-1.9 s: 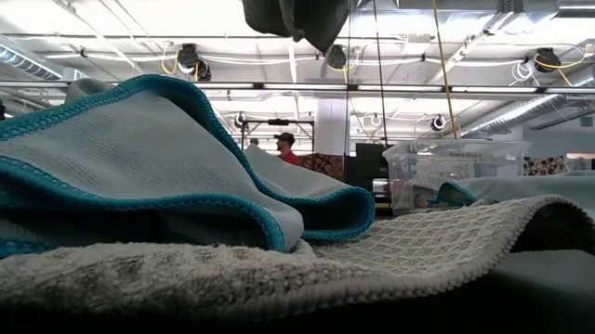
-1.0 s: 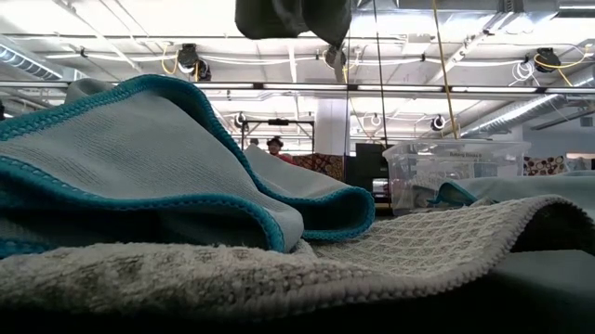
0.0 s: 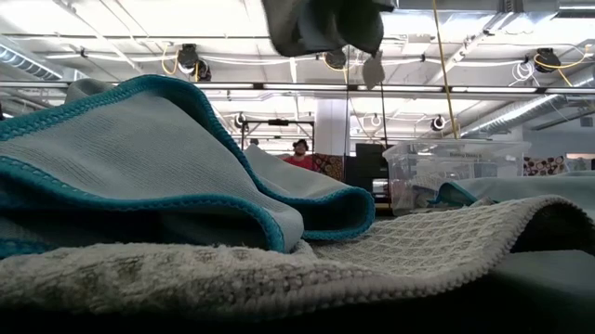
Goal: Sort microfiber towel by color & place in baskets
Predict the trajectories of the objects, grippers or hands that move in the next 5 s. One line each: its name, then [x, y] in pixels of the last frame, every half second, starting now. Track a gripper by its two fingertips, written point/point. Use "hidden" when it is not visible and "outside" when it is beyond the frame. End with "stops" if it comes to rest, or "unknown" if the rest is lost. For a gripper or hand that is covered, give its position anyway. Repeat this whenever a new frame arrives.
gray waffle towel: [325, 17] [351, 21] [376, 25] [398, 29] [409, 37] [417, 42] [419, 45] [431, 54] [443, 71] [445, 97] [449, 121]
robot's left gripper: outside outside outside [186, 34]/[184, 19] [185, 35]/[185, 19] [185, 34]/[185, 18] [185, 34]/[185, 18] [185, 34]/[185, 18] [185, 34]/[185, 18] [195, 29]/[196, 11] [196, 29]/[196, 11]
robot's right gripper: outside outside outside outside [405, 12]/[406, 12] [412, 15]/[413, 16] [414, 19]/[415, 19] [422, 30]/[423, 30] [433, 48]/[434, 48] [432, 77]/[433, 76] [434, 102]/[435, 102]

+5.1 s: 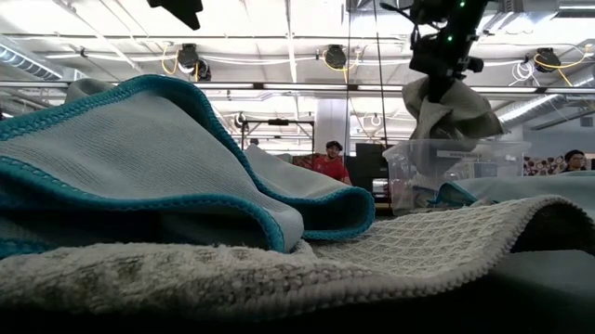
gray waffle towel: [450, 125] [453, 140] [456, 155] [455, 163] [448, 180] stops
robot's left gripper: [196, 29]/[196, 11] [195, 29]/[196, 11] [196, 29]/[197, 12] [196, 29]/[197, 11] [196, 29]/[197, 12] [189, 33]/[190, 17] [162, 49]/[157, 42] [155, 75]/[152, 65] [146, 81]/[141, 68] [120, 68]/[98, 39] [49, 41]/outside
robot's right gripper: [433, 106]/[434, 105] [435, 126]/[436, 126] [441, 142]/[442, 142] [444, 140]/[449, 139] [447, 106]/[460, 107] [416, 52]/[423, 68] outside/[409, 19] outside outside outside outside

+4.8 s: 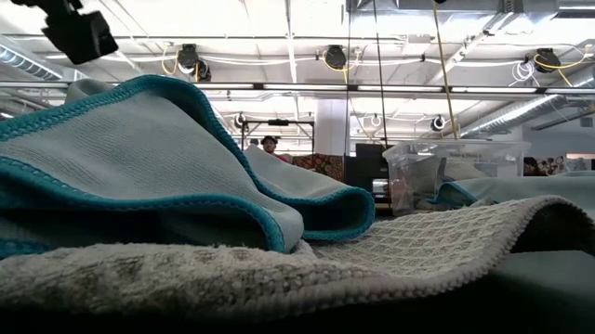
blue towel with teal trim: [160, 176] [160, 176] [160, 176] [160, 176] [160, 176] [160, 176] [160, 176] [160, 176] [160, 179] [158, 178] [200, 114]
robot's left gripper: [91, 58]/[57, 17] [4, 29]/outside outside outside outside outside [88, 20]/outside [146, 81]/[114, 47] [145, 152]/[118, 132] [136, 150]/[135, 149] [192, 26]/[192, 26]

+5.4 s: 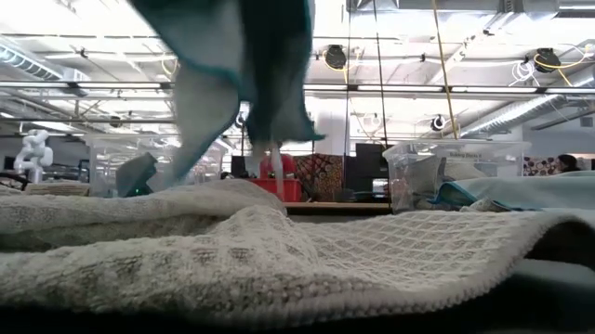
blue towel with teal trim: [234, 63] [202, 43] [163, 41] [150, 66] [159, 102] [159, 139] [152, 164] [149, 174] stops
robot's left gripper: outside outside outside outside [171, 40]/[172, 40] [169, 93]/[169, 93] [160, 135]/[161, 136] [148, 155]/[148, 155] [147, 156]/[150, 157] [161, 134]/[168, 133] [182, 92]/[189, 88]

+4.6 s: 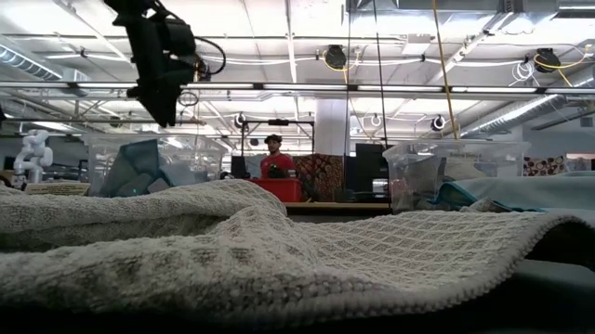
blue towel with teal trim: [530, 197] [530, 197] [530, 197] [530, 197] [530, 197] [530, 197] [530, 197] [530, 197] [531, 194] [532, 191] [530, 97]
robot's left gripper: [165, 127]/[172, 125] [186, 81]/[192, 77] [189, 25]/[192, 13] outside outside outside outside [208, 24]/outside [208, 21]/outside [205, 13]/outside outside

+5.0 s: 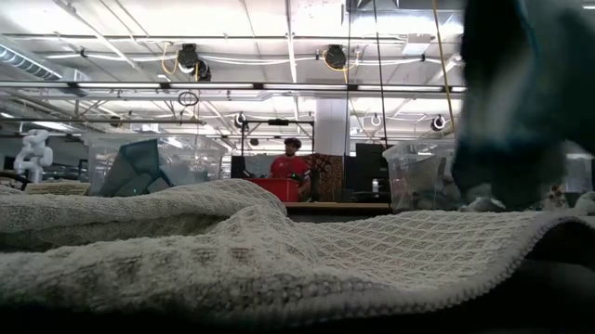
blue towel with teal trim: [530, 97] [449, 56] [367, 14] [381, 76] [395, 138] [409, 199] [404, 204] [367, 195] [297, 97] [213, 61] [160, 58]
robot's left gripper: outside outside outside outside [372, 23]/outside [397, 169]/[419, 148] [384, 227]/[396, 233] [366, 181]/[366, 181] [296, 31]/[296, 31] outside [172, 13]/[172, 13]

